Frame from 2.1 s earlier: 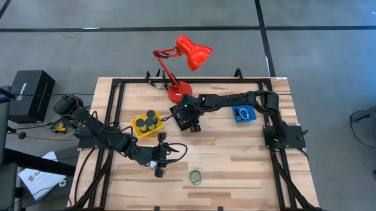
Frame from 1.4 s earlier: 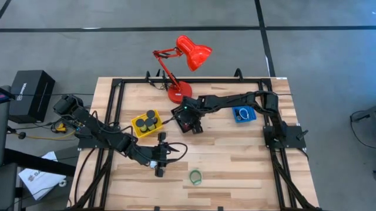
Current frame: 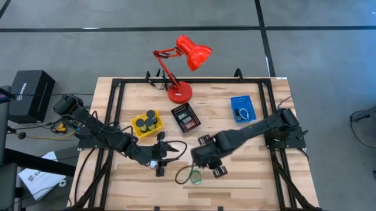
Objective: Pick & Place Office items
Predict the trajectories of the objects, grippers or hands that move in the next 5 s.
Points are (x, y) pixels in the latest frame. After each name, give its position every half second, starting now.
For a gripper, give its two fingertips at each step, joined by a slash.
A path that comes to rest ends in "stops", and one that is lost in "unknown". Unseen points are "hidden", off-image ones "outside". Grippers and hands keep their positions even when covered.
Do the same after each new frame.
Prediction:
robot's right gripper: (209, 162)/(207, 156) (214, 177)/(211, 171) (202, 175)/(200, 169) (203, 174)/(200, 169) (201, 167)/(198, 162) (204, 174)/(198, 167) (207, 180)/(200, 174) (203, 186)/(196, 180) (201, 184)/(196, 180) (198, 176)/(196, 174) (197, 156)/(197, 155)

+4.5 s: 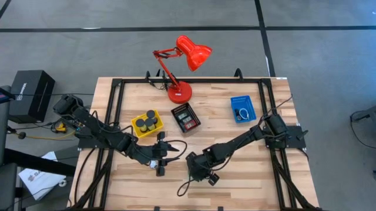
robot's right gripper: (198, 176)/(196, 174) (197, 156)/(197, 155) (218, 117)/(218, 117) (232, 110)/(232, 110) (234, 104)/(235, 104) (219, 111)/(219, 110) (228, 107)/(229, 106) (236, 100)/(236, 100) (235, 106)/(236, 105) (234, 107)/(236, 106) (232, 101)/(235, 99)

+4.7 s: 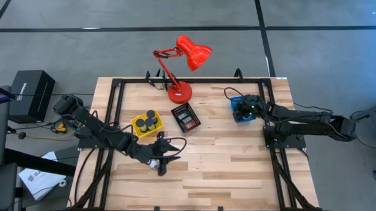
pink and white stapler: (154, 163) (154, 163) (154, 163) (154, 163) (154, 163) hidden hidden hidden hidden hidden (180, 124)
robot's left gripper: (180, 150)/(181, 157) (180, 149)/(181, 156) (180, 149)/(181, 156) (180, 149)/(181, 156) (176, 161)/(175, 167) (160, 179)/(159, 183) (162, 170)/(161, 176) (159, 163)/(157, 171) (161, 164)/(161, 166) (177, 133)/(177, 133) (183, 127)/(183, 127)
robot's right gripper: (234, 107)/(236, 105) (230, 101)/(233, 99) (229, 102)/(232, 99) (222, 113)/(223, 110) (220, 122)/(221, 118) (220, 124)/(221, 121) (220, 124)/(221, 121) (220, 124)/(221, 121) (220, 124)/(221, 121) (219, 121)/(219, 117) (218, 119)/(218, 115)

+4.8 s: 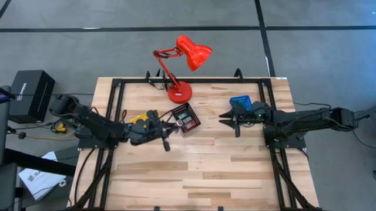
pink and white stapler: (179, 124) (180, 125) (182, 126) (183, 127) (182, 130) stops
robot's left gripper: (180, 124)/(180, 124) (184, 127)/(184, 127) (185, 127)/(185, 127) (185, 126)/(185, 127) (184, 129)/(184, 130) stops
robot's right gripper: (218, 121)/(219, 117) (219, 123)/(218, 118) (217, 127)/(216, 121) (194, 131)/(193, 123) (182, 137)/(180, 130) (180, 134)/(179, 129) (180, 133)/(180, 131) (181, 136)/(180, 133) (181, 136)/(180, 133) (181, 136)/(180, 130) (180, 132)/(180, 132)

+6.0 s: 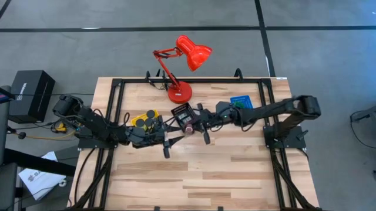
robot's right gripper: (184, 128)/(184, 128) (202, 118)/(202, 118) (228, 103)/(228, 103) (239, 103)/(239, 103) (246, 106)/(246, 106) (245, 110)/(248, 109) (240, 108)/(244, 105) (242, 107)/(244, 106) (245, 113)/(245, 113) (241, 107)/(241, 107) (236, 107)/(236, 107)

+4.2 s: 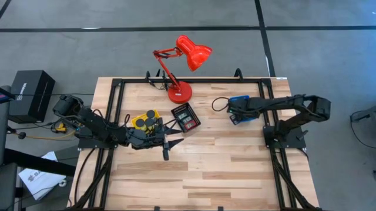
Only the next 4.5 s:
robot's left gripper: (183, 132)/(184, 139) (182, 132)/(184, 139) (182, 131)/(183, 138) (175, 127)/(176, 131) (168, 121)/(168, 124) (157, 115)/(158, 118) (140, 109)/(141, 111) (136, 107)/(137, 109) (140, 111)/(140, 113) (141, 114)/(142, 116)
robot's right gripper: (245, 113)/(245, 112) (240, 108)/(240, 108) (229, 104)/(229, 104) (219, 119)/(219, 119) (216, 122)/(216, 122) (217, 122)/(217, 122) (231, 121)/(231, 121) (241, 118)/(241, 118) (239, 120)/(239, 120) (237, 121)/(237, 121)

